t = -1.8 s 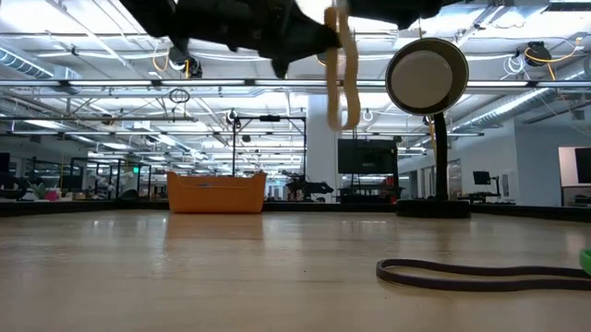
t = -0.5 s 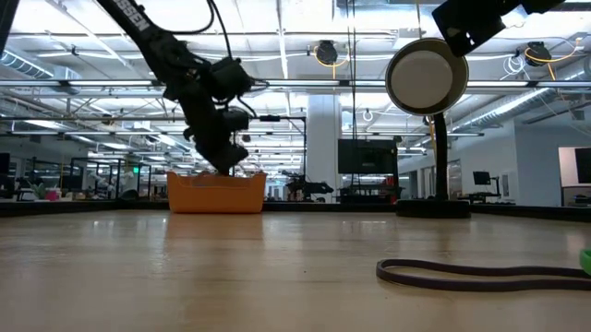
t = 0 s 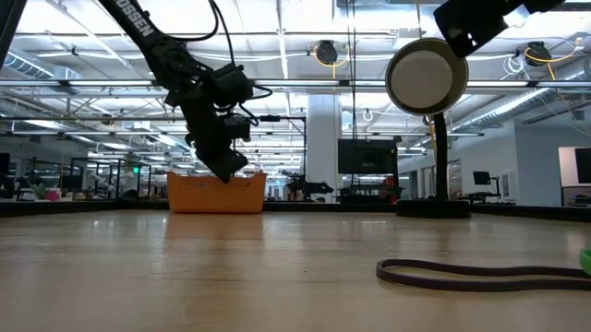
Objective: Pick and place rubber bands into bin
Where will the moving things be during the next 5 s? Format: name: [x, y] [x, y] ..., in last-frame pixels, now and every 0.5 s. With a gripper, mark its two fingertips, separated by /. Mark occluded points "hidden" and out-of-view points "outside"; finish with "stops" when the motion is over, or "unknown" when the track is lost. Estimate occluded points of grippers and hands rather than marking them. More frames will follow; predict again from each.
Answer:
black rubber band: hidden hidden hidden hidden hidden hidden hidden [433, 102] [349, 52] [307, 36] [296, 40]
robot's left gripper: [226, 180]/[228, 182] [225, 179]/[231, 184] [225, 177]/[234, 186] [225, 177]/[234, 185] [225, 177]/[234, 186] [225, 176]/[234, 185] [233, 148]/[243, 155] [280, 103]/[284, 94] [299, 51]/[292, 32] [302, 27]/[293, 3] [303, 28]/[298, 13]
robot's right gripper: outside/[441, 17] outside/[445, 23] [510, 12]/[470, 34] outside outside outside [569, 120]/[569, 120] [401, 35]/[401, 35] outside outside outside

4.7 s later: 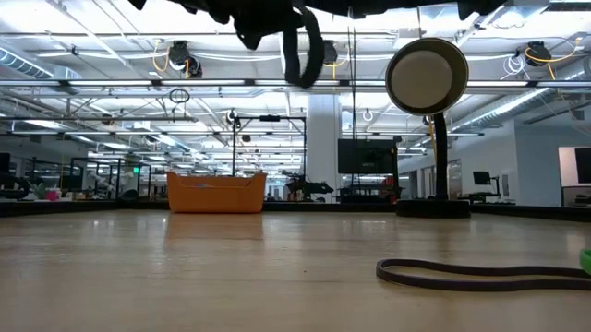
black rubber band: [302, 39] [293, 41] [283, 43] [264, 73] [239, 121] [226, 154] [232, 165] [237, 175] [231, 178] [220, 184] [220, 185]
robot's left gripper: [304, 22]/outside [302, 25]/[300, 19] [302, 31]/[301, 30] [276, 71]/[276, 71] [239, 102]/[239, 102] [226, 149]/[226, 150] [217, 191]/[218, 192] [216, 189]/[218, 192] [217, 182]/[226, 191] [225, 139]/[236, 144] [233, 136]/[244, 138]
robot's right gripper: outside outside outside [310, 9]/[312, 5] [329, 46]/[327, 42] [333, 54]/[331, 51] [336, 59]/[333, 55] [341, 58]/[337, 55] [374, 37]/[361, 37] [449, 65]/[419, 77] [540, 180]/[492, 183]

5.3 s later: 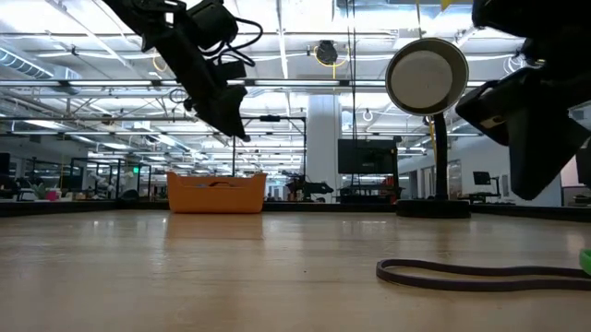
green rubber band: [588, 262] [588, 262] [588, 262] hidden [462, 76] [366, 59] [365, 95] [364, 99] [355, 97] [345, 95] [305, 122]
robot's left gripper: [233, 135]/[244, 138] [233, 136]/[244, 138] [233, 136]/[244, 137] [233, 136]/[244, 137] [236, 137]/[249, 135] [305, 85]/[308, 65] [347, 121]/[349, 100] [361, 96]/[362, 72] [362, 85]/[362, 84] [356, 72]/[356, 72] [277, 100]/[277, 100]
robot's right gripper: [578, 183]/[519, 189] outside/[537, 222] outside/[574, 250] outside [428, 33]/[428, 33] [355, 37]/[355, 37] [359, 71]/[359, 71] [361, 76]/[361, 76] [361, 76]/[361, 76] [358, 68]/[358, 68] [377, 36]/[367, 45]

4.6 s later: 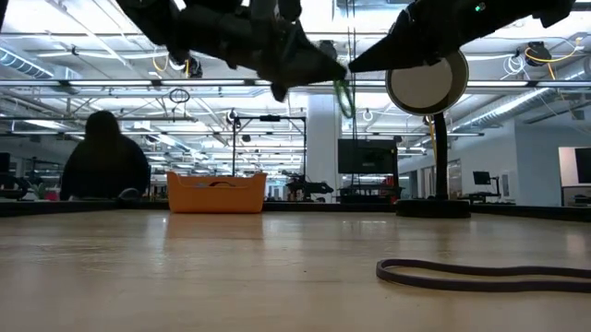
green rubber band: [344, 95] [295, 129] [247, 162] [217, 183] stops
dark purple rubber band: [497, 276] [497, 276] [497, 276] [497, 276] [497, 276] [497, 276] [497, 276] [497, 276] [499, 276] [472, 240] [394, 147]
robot's left gripper: [347, 73]/[347, 73] [263, 114]/[263, 115] [226, 155]/[227, 155] [219, 187]/[221, 187] [215, 185]/[224, 188] [220, 153]/[233, 154] [226, 143]/[239, 144] [230, 143]/[242, 143] [230, 142]/[242, 143] [230, 143]/[242, 144] [249, 110]/[259, 103]
robot's right gripper: [357, 62]/[356, 62] [382, 30]/[370, 39] [394, 44]/[382, 58] [424, 12]/[400, 32] [412, 11]/[392, 24] outside/[379, 11] [390, 76]/[352, 85] [424, 239]/[386, 226] [435, 272]/[419, 265] [412, 238]/[411, 238] outside

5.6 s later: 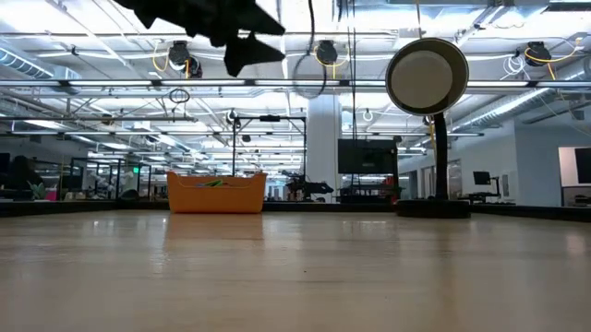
dark purple rubber band: [303, 41] [323, 40] [325, 47] [312, 60] [277, 84] [242, 108] [225, 149] [225, 175] [230, 184] [233, 185] [235, 185]
robot's left gripper: [284, 60]/[283, 36] [317, 41]/[310, 6] [334, 19]/outside [333, 9]/[333, 8] [325, 18]/[325, 18] [272, 67]/[272, 67] [233, 129]/[234, 129] [228, 168]/[230, 168] [228, 171]/[229, 172] [222, 163]/[231, 164] [233, 85]/[240, 77]
robot's right gripper: outside outside outside outside outside [386, 24]/[385, 23] [400, 42]/[397, 38] [406, 53]/[404, 51] [413, 46]/[411, 48] [426, 45]/[418, 50] [453, 26]/[435, 43]

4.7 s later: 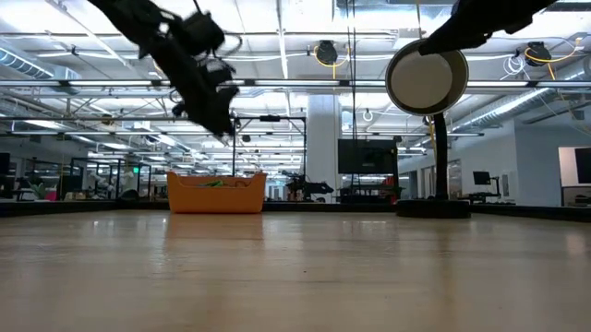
robot's left gripper: [223, 140]/[233, 139] [223, 44]/[223, 29] [173, 25]/[159, 4] [145, 31]/[128, 11] [144, 68]/[131, 53] [145, 76]/[132, 66] stops
robot's right gripper: [433, 37]/[422, 46] [464, 28]/[444, 44] [480, 57]/[457, 70] [480, 72]/[460, 84] [487, 65]/[466, 79] stops

